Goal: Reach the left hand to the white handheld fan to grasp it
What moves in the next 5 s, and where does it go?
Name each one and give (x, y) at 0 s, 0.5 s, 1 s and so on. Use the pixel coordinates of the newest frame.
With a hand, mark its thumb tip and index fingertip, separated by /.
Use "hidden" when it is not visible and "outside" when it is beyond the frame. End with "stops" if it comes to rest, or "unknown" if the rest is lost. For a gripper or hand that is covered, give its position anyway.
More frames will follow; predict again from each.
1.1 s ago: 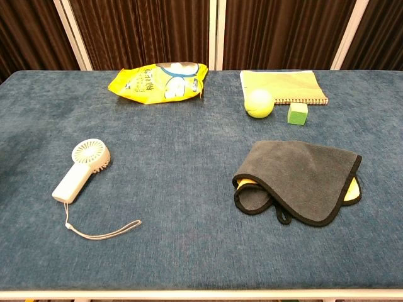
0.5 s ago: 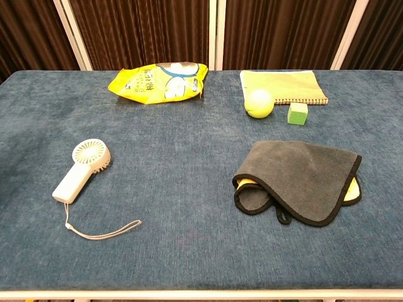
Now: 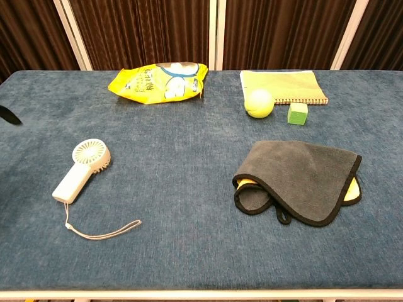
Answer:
left robot hand: (0, 157)/(21, 124) (21, 190)/(57, 160) (50, 198)/(84, 169) (48, 189)/(80, 161) (47, 190)/(79, 163) (47, 190)/(79, 164) (46, 193)/(78, 167) (46, 191)/(77, 165) (47, 190)/(78, 165) (47, 193)/(78, 168) (46, 190)/(78, 164)

